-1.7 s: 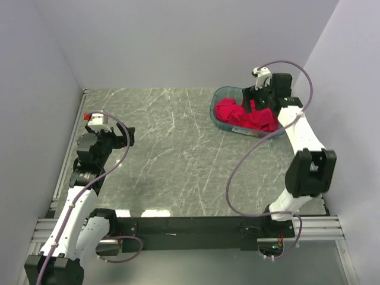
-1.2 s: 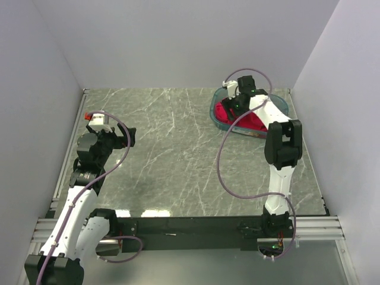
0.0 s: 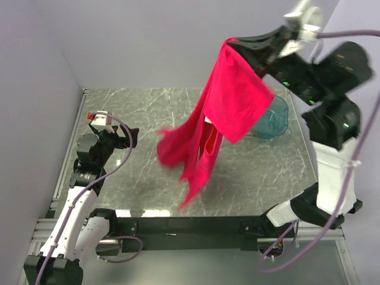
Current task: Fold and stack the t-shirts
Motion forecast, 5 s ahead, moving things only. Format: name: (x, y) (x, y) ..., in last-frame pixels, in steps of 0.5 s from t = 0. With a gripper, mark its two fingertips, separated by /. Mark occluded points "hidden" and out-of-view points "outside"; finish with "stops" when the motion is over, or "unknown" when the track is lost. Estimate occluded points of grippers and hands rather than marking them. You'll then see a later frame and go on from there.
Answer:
red t-shirt: (215, 122) (191, 142) (185, 145) (185, 152) stops
teal plastic bin: (249, 112) (249, 112) (249, 112) (249, 112) (249, 111) (258, 116) (275, 118) (287, 119) (287, 116) (286, 113) (286, 111)
robot's left gripper: (118, 126)/(138, 128) (118, 126)/(137, 128) (118, 126)/(138, 129) (117, 126)/(137, 128) (119, 126)/(139, 129) (120, 126)/(140, 129) (121, 126)/(140, 130) (122, 127)/(142, 130) (123, 127)/(142, 131) (129, 128)/(147, 133) (155, 145)/(170, 152)
robot's right gripper: (224, 39)/(224, 39) (191, 68)/(191, 68) (190, 69)/(192, 67) (217, 118)/(228, 109) (229, 132)/(237, 123) (240, 136)/(242, 131) (246, 122)/(247, 121) (259, 115)/(261, 115) (260, 110)/(262, 109) (250, 112)/(262, 108) (204, 153)/(207, 140)

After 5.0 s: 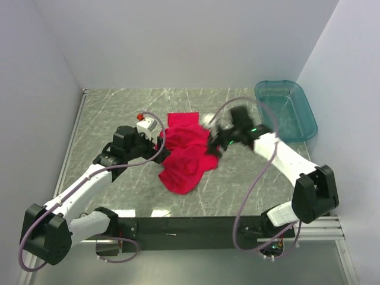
red t-shirt: (186, 152) (186, 152) (187, 152) (188, 152) (184, 139) (182, 134) stops
robot's left gripper: (155, 145)/(170, 152) (142, 148)/(160, 149) (151, 169)/(165, 164) (163, 162)/(163, 162) (144, 129)/(144, 129) (132, 112)/(149, 110) (144, 160)/(155, 157) (150, 158)/(161, 156) (153, 157)/(162, 156) (158, 156)/(158, 156) (147, 132)/(147, 132)
robot's right gripper: (204, 154)/(207, 140) (206, 144)/(214, 138) (212, 151)/(216, 149) (216, 150)/(216, 150) (238, 123)/(238, 123) (242, 108)/(251, 104) (231, 154)/(236, 147) (227, 157)/(232, 152) (226, 155)/(231, 151) (229, 151)/(229, 151) (233, 124)/(234, 123)

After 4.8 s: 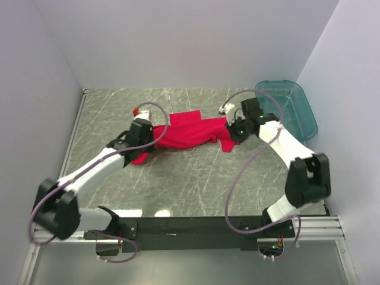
red t-shirt: (182, 134) (181, 135) (181, 137) (186, 131) (187, 130) (180, 142) (182, 167) (178, 160) (176, 153) stops
robot's left gripper: (153, 144)/(153, 144) (147, 140)/(147, 140) (148, 147)/(148, 147) (142, 142)/(142, 142) (90, 100)/(90, 100) (38, 85)/(38, 85) (112, 107)/(112, 107) (117, 122)/(117, 122) (103, 108)/(115, 98) (114, 153)/(123, 142) (122, 178)/(129, 165)
robot's right gripper: (231, 140)/(231, 140) (227, 146)/(233, 142) (226, 150)/(232, 147) (236, 132)/(236, 132) (277, 77)/(277, 77) (305, 71)/(305, 71) (245, 92)/(245, 92) (216, 95)/(216, 95) (208, 104)/(217, 98) (235, 164)/(242, 159) (234, 171)/(241, 168)

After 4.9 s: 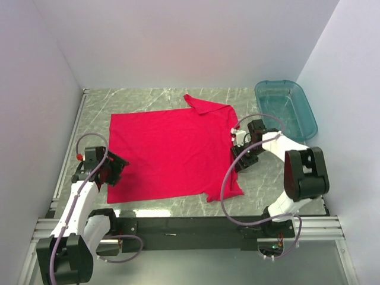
red t-shirt: (175, 153) (175, 153) (181, 153) (181, 153) (185, 157) (188, 161) stops
robot's left gripper: (121, 176)/(128, 163) (122, 179)/(129, 166) (122, 181)/(130, 166) (123, 179)/(131, 165) (124, 179)/(131, 165) (124, 180)/(131, 166) (122, 167)/(131, 153) (115, 129)/(126, 121) (116, 128)/(125, 122) (114, 128)/(124, 121) (113, 125)/(123, 118)
robot's right gripper: (235, 171)/(242, 168) (240, 171)/(240, 171) (256, 169)/(264, 164) (241, 204)/(239, 192) (237, 194)/(237, 192) (247, 196)/(247, 196) (250, 188)/(250, 176) (218, 128)/(221, 122) (207, 121)/(211, 115) (209, 123)/(213, 118) (211, 120)/(211, 120)

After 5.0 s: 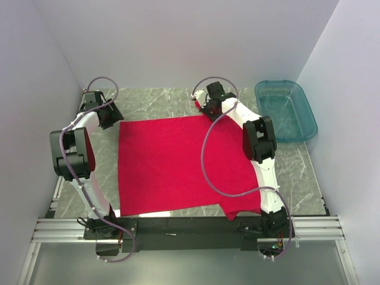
red t-shirt: (189, 162) (189, 162) (189, 162) (189, 162) (189, 162) (189, 161) (178, 135) (191, 83) (188, 112) (183, 142) (180, 155)
robot's left gripper: (113, 124)/(123, 118) (115, 122)/(122, 118) (118, 125)/(123, 121) (119, 124)/(123, 122) (122, 123)/(122, 123) (121, 118)/(121, 118) (107, 81)/(107, 81) (62, 54)/(62, 54) (27, 56)/(27, 56) (91, 82)/(91, 82) (118, 110)/(118, 110)
robot's right gripper: (211, 120)/(211, 120) (211, 117)/(211, 117) (211, 117)/(211, 117) (212, 117)/(212, 117) (212, 117)/(212, 117) (217, 107)/(217, 107) (231, 66)/(231, 66) (287, 12)/(287, 12) (355, 4)/(355, 4) (268, 31)/(268, 31) (223, 89)/(223, 89)

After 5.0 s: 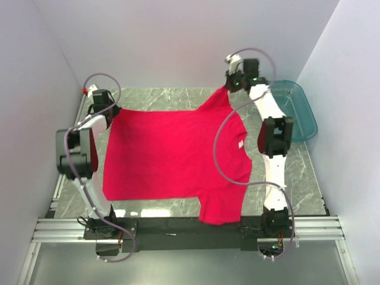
robot's left gripper: (117, 108)/(117, 108) (119, 102)/(119, 102) (113, 104)/(113, 104) (113, 107)/(113, 107) (111, 112)/(111, 112) (108, 115)/(108, 115) (107, 115)/(107, 115) (106, 116)/(106, 116) (107, 119)/(107, 119) (107, 122)/(107, 122) (103, 130)/(110, 123)
robot's right gripper: (224, 87)/(224, 87) (217, 80)/(217, 80) (225, 85)/(225, 85) (229, 86)/(229, 86) (232, 93)/(232, 93) (233, 98)/(233, 98) (234, 101)/(234, 101) (236, 103)/(236, 103) (235, 107)/(235, 107) (236, 108)/(236, 108) (237, 111)/(237, 111)

